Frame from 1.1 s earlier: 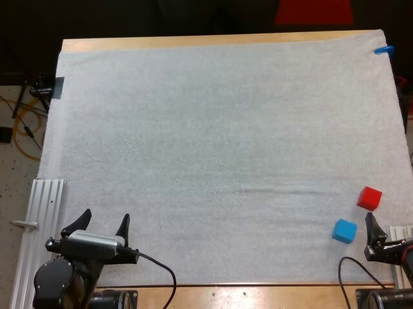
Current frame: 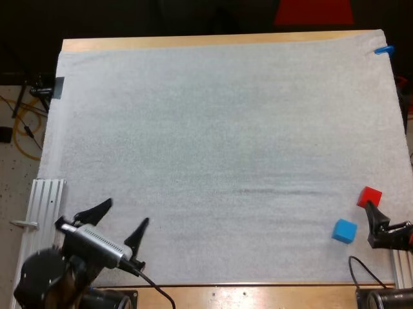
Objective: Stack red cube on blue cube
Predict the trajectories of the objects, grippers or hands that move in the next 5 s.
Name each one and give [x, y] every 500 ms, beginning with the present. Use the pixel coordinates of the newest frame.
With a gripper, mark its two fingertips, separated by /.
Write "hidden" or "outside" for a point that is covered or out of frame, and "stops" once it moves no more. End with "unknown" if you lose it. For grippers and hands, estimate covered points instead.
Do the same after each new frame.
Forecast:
red cube: [369, 198] [369, 198] [369, 198] [369, 198] [372, 197] [377, 196] [382, 194] hidden hidden [348, 225] [348, 225]
robot's left gripper: [111, 204]/[144, 221] [159, 209]/[181, 241] [162, 208]/[183, 240] stops
robot's right gripper: [368, 207]/outside [365, 209]/outside [365, 179]/outside [354, 183]/[400, 180] [351, 191]/[393, 194] [360, 193]/[377, 194] [372, 187]/[392, 185] [359, 206]/[379, 201] [345, 219]/[364, 215] [339, 220]/[356, 215] [332, 222]/[363, 214]

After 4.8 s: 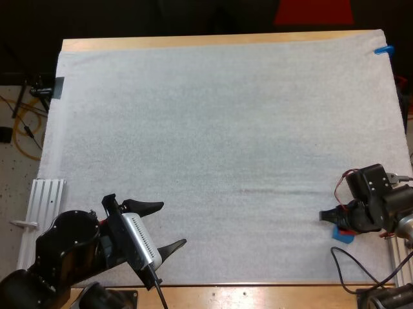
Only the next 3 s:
robot's left gripper: [162, 207]/[183, 239] [163, 203]/[185, 235] [147, 145]/[178, 164] [92, 137]/[129, 148] [67, 192]/[110, 206] [84, 225]/[121, 236] [95, 218]/[129, 225]
robot's right gripper: [337, 221]/[358, 216] [330, 196]/[362, 187] [340, 150]/[376, 139] [388, 145]/outside [412, 192]/outside [401, 217]/outside [379, 213]/outside

